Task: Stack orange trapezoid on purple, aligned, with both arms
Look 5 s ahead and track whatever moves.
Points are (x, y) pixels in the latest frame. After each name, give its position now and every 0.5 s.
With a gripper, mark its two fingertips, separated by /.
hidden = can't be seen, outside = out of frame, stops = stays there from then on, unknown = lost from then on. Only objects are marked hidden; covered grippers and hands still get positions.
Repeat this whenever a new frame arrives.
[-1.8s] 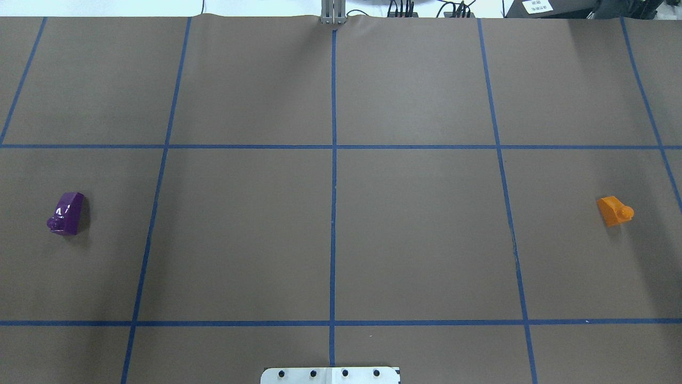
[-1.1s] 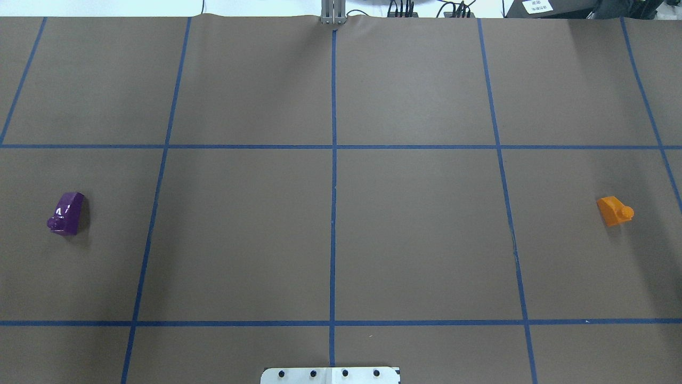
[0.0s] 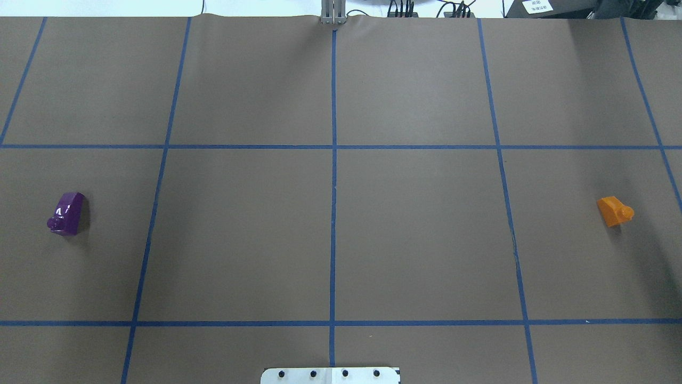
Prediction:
purple trapezoid block: (66, 213) (66, 213) (66, 213) (66, 214) (67, 215) (79, 209) (94, 202) (182, 182) (278, 204) (319, 216) (331, 220)
robot's left gripper: outside outside/(34, 175) (27, 209)/(68, 209) (42, 215)/(68, 216) (56, 217)/(77, 218) (60, 217)/(78, 218) (85, 205)/(100, 206) (173, 180)/(188, 180) (275, 207)/(291, 207) (326, 220)/(342, 220) (326, 222)/(341, 222)
robot's right gripper: outside (673, 148)/outside stops

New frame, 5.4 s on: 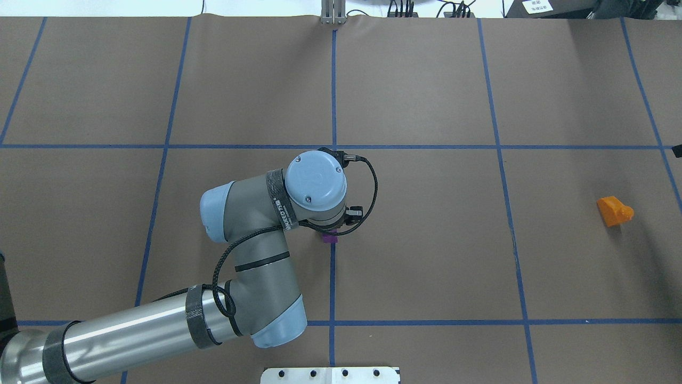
robot's left gripper: (325, 223)/(340, 223) (325, 223)/(340, 223) (325, 222)/(340, 223) (325, 222)/(340, 223) (316, 217)/(355, 219) (272, 198)/(314, 208) (124, 155)/(163, 177) (30, 126)/(66, 153) (24, 125)/(60, 152) stops
robot's right gripper: (672, 152)/outside (672, 152)/outside (672, 152)/outside (672, 152)/outside (672, 152)/outside (659, 153)/outside (620, 176)/(657, 171) (620, 197)/(656, 192) (612, 208)/(646, 201) (607, 216)/(633, 210) (607, 217)/(622, 214)

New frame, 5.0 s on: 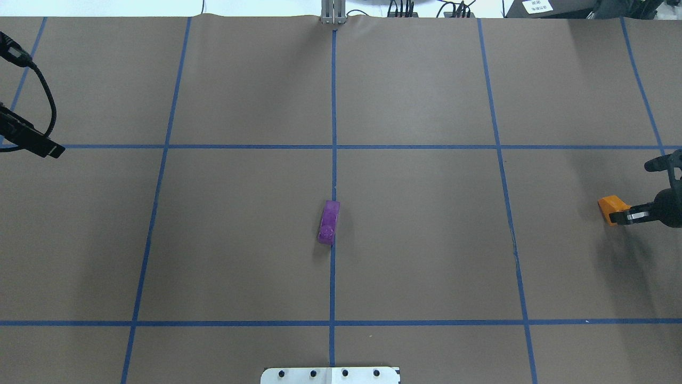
orange trapezoid block: (616, 210) (603, 201) (560, 173) (459, 177) (392, 198) (347, 215) (333, 220) (330, 220) stops
robot's left gripper: (24, 125)/(60, 152) (11, 128)/(49, 152) outside outside outside stops
robot's right gripper: (607, 217)/(622, 213) (597, 211)/(609, 207) (554, 178)/(569, 176) (443, 178)/(460, 179) (353, 207)/(370, 211) (329, 222)/(345, 226) (320, 221)/(336, 224) (322, 223)/(337, 226) (320, 225)/(336, 228) stops

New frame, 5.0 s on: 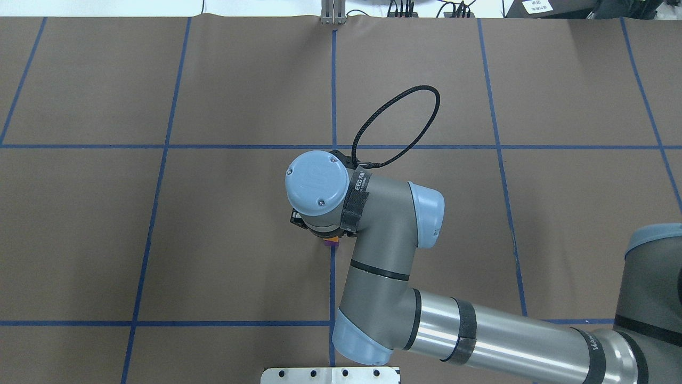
robot's right gripper: (322, 229)/(337, 231) (320, 229)/(335, 231) (317, 229)/(332, 231) (307, 229)/(340, 231) (303, 210)/(347, 214) (396, 147)/(444, 148) (567, 125)/(612, 115) outside outside outside outside

